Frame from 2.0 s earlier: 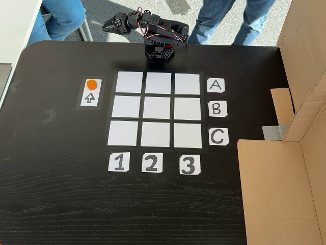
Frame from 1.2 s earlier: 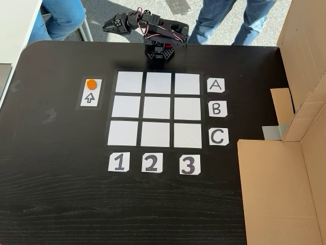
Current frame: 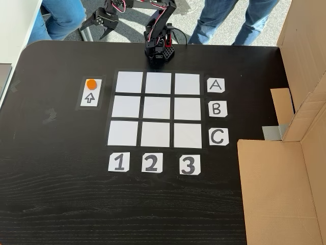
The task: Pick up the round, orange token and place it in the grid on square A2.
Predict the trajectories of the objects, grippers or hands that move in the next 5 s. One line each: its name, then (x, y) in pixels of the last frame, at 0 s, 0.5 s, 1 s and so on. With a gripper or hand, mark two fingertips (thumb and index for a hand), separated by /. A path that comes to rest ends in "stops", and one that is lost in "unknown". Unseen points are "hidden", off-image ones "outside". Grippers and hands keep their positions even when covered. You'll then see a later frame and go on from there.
round orange token: (91, 84) (91, 84) (91, 84) (91, 84) (91, 84) (91, 84) (91, 84) (91, 84) (92, 84) (82, 73) (92, 67)
gripper: (98, 39)/(83, 34) (99, 50)/(78, 48) (97, 59)/(76, 60) (100, 70)/(80, 72) (100, 75)/(81, 79) (100, 82)/(80, 86) (101, 84)/(82, 89) (98, 86)/(86, 88) (97, 86)/(91, 87) (85, 74)/(79, 75) (90, 66)/(85, 68)

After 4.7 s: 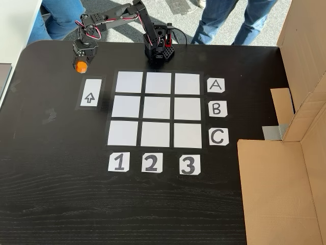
round orange token: (81, 67) (101, 68) (123, 69) (141, 69) (148, 72) (151, 76) stops
bystander's hand: outside outside outside outside outside outside outside (203, 5)/(212, 3) (205, 3)/(212, 5) (222, 2)/(227, 9) (241, 3)/(246, 6)
gripper: (85, 69)/(79, 70) (99, 67)/(96, 70) (122, 71)/(123, 75) (138, 70)/(142, 73) (146, 73)/(150, 77) (148, 79)/(153, 81) (149, 80)/(153, 82) (148, 80)/(162, 87) (132, 87)/(142, 94) (106, 64)/(109, 62) (86, 28)/(84, 22)

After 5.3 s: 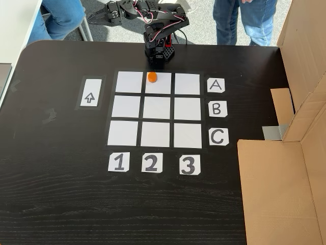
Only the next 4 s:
bystander's hand: (243, 2)/(249, 2) (245, 2)/(250, 3) (246, 1)/(252, 4) (250, 1)/(256, 6) (258, 2)/(263, 8) (252, 1)/(252, 7) (247, 1)/(249, 6) (243, 2)/(248, 7) (239, 2)/(243, 6)
gripper: (87, 23)/(87, 22) (99, 38)/(99, 38) (100, 40)/(100, 40) (101, 36)/(101, 36) (102, 29)/(102, 29) stops

